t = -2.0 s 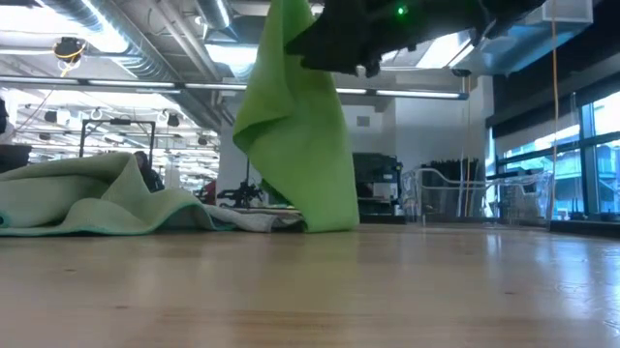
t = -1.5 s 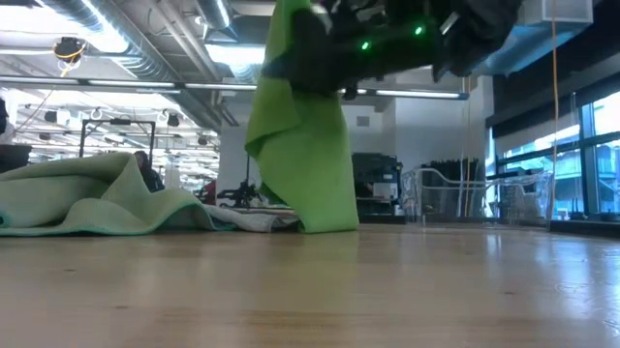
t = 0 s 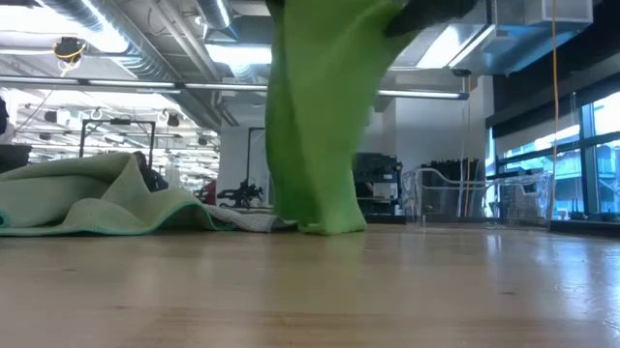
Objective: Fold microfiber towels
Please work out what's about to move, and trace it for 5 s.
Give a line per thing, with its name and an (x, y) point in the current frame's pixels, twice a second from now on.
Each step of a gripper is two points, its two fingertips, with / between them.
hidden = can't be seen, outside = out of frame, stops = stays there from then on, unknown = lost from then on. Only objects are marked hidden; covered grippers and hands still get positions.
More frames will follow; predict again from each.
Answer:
bright green microfiber towel: (324, 104) (357, 124) (370, 116) (391, 102) (392, 112) (373, 194) (370, 195) (368, 196) (366, 195) (355, 230) (348, 238)
robot's left gripper: (284, 6)/(284, 6) (302, 54)/(302, 54) (300, 28)/(300, 28) outside outside (273, 90)/(273, 90) (273, 122)/(273, 122) (225, 166)/(225, 166) (209, 160)/(209, 160) (197, 160)/(193, 160) (173, 160)/(160, 156)
robot's right gripper: (390, 31)/(390, 31) (432, 17)/(432, 17) (438, 13)/(439, 13) outside outside (491, 72)/(491, 72) (462, 104)/(462, 104) (480, 161)/(480, 160) (519, 151)/(518, 151) (558, 148)/(530, 155) (539, 163)/(502, 169)

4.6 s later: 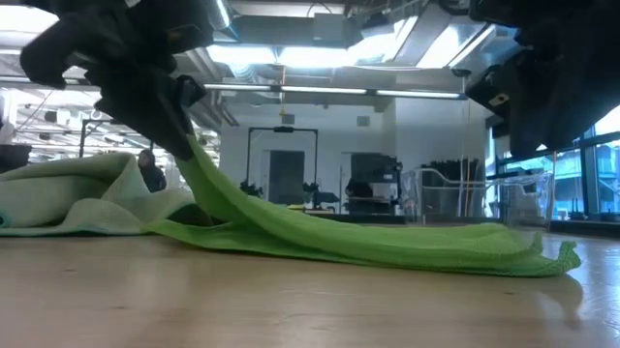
bright green microfiber towel: (353, 239) (347, 238) (349, 241) (349, 241) (349, 241) (363, 243) (380, 246) stops
robot's left gripper: (195, 160)/(188, 159) (159, 162)/(145, 156) (139, 182)/(125, 180) (144, 181)/(132, 180) (154, 179)/(144, 178) (157, 178)/(147, 178) (157, 178)/(147, 178) (199, 149)/(190, 149) (310, 79)/(305, 78) (300, 114)/(299, 113) (299, 105)/(299, 104)
robot's right gripper: (558, 147)/(523, 156) (517, 184)/(488, 184) (544, 241)/(514, 231) (578, 204)/(524, 193) (554, 281)/(504, 255) (549, 211)/(545, 210) outside/(605, 237) outside outside/(595, 243) outside/(544, 237) (605, 290)/(534, 238)

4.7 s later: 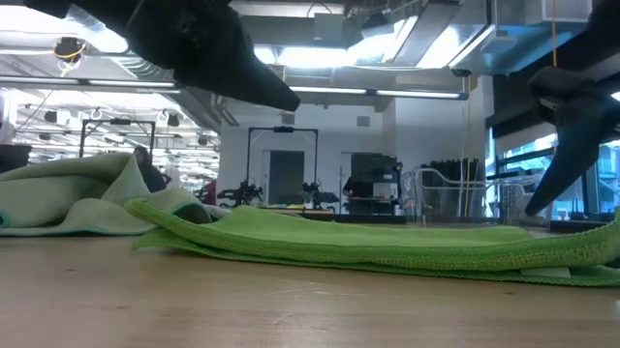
bright green microfiber towel: (382, 246) (381, 247) (380, 247) (380, 247) (381, 248) (373, 241) (364, 233) (346, 220) (312, 200) (281, 196) (234, 201)
robot's left gripper: (298, 108)/(298, 107) (299, 105)/(299, 105) (321, 119)/(321, 118) (328, 116)/(328, 114) (327, 115)/(328, 113) (327, 115)/(328, 113) (323, 109)/(323, 107) (272, 80)/(267, 78) outside (181, 49)/(180, 40) (149, 8)/outside
robot's right gripper: (608, 285)/(528, 228) (610, 294)/(538, 242) outside/(608, 220) outside/(582, 246) outside/(598, 281) (589, 280)/(586, 278) (543, 147)/(541, 146) (400, 144)/(398, 143) (293, 125)/(291, 124) (230, 117)/(229, 116) (170, 132)/(169, 130)

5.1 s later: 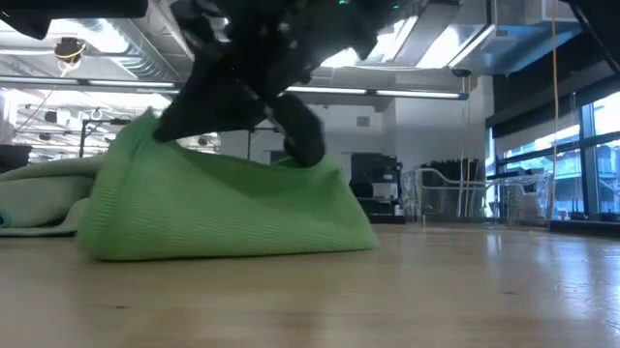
bright green microfiber towel: (219, 201) (174, 201) (181, 213) (188, 224) (191, 229) stops
robot's left gripper: (145, 5)/outside (145, 7)/outside (145, 11)/outside (144, 12)/outside (135, 5)/outside (134, 10)/outside (132, 25)/(123, 13) (155, 60)/(147, 52) (216, 80)/(208, 83) (235, 173)/(212, 194) (189, 189)/(158, 208)
robot's right gripper: (161, 136)/(160, 134) (148, 113)/(147, 112) (142, 175)/(137, 168) (185, 146)/(183, 128) (299, 154)/(290, 167) (350, 196)/(327, 202) (368, 204)/(349, 197) (419, 168)/(404, 158) (447, 148)/(443, 135) (466, 176)/(458, 161) (389, 164)/(369, 135)

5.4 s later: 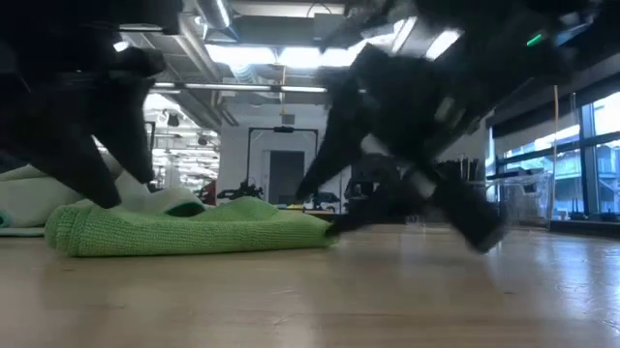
bright green microfiber towel: (191, 229) (191, 229) (192, 228) (197, 227) (217, 220) (299, 187) (357, 159) (403, 138) (417, 139) (426, 131) (435, 141)
robot's left gripper: (145, 182)/(112, 205) (107, 168)/(68, 191) (190, 135)/(166, 150) (201, 230)/(169, 265) (184, 181)/(157, 212) (198, 82)/(205, 101) (186, 87)/(197, 101) (148, 131)/(159, 146) stops
robot's right gripper: (326, 239)/(301, 202) (300, 253)/(279, 223) (293, 247)/(291, 244) (298, 253)/(296, 250) (313, 239)/(312, 238) (339, 135)/(338, 135) (380, 91)/(379, 91) (415, 106)/(415, 106) (426, 108)/(426, 107) (435, 91)/(434, 90) (442, 104)/(442, 104)

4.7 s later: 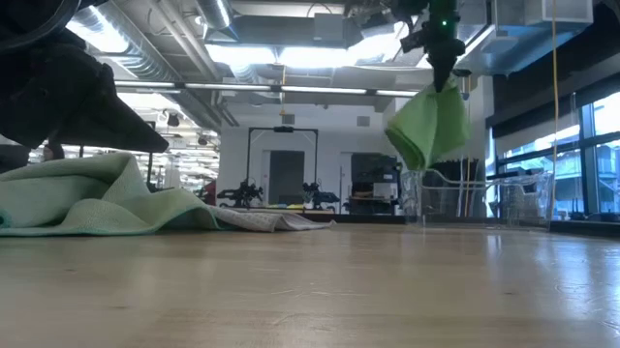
bright green microfiber towel: (428, 128) (440, 150) (454, 176) (461, 189) (458, 188) (453, 183) (449, 178) (472, 200) (473, 200) (449, 179) (448, 179)
robot's left gripper: (151, 135)/(163, 148) (150, 134)/(162, 148) (148, 138)/(159, 152) (148, 139)/(160, 152) (149, 138)/(160, 151) (151, 138)/(163, 153) (149, 140)/(160, 154) (151, 140)/(163, 153) (168, 131)/(183, 143) (231, 67)/(252, 77) (357, 98)/(366, 96)
robot's right gripper: (439, 91)/(438, 91) (444, 112)/(444, 112) (468, 139)/(468, 140) (485, 157)/(485, 157) (493, 182)/(493, 182) (458, 155)/(458, 154) (454, 144)/(453, 143) (476, 175)/(476, 175) (473, 170)/(473, 169) (454, 143)/(454, 143) (453, 144)/(453, 144)

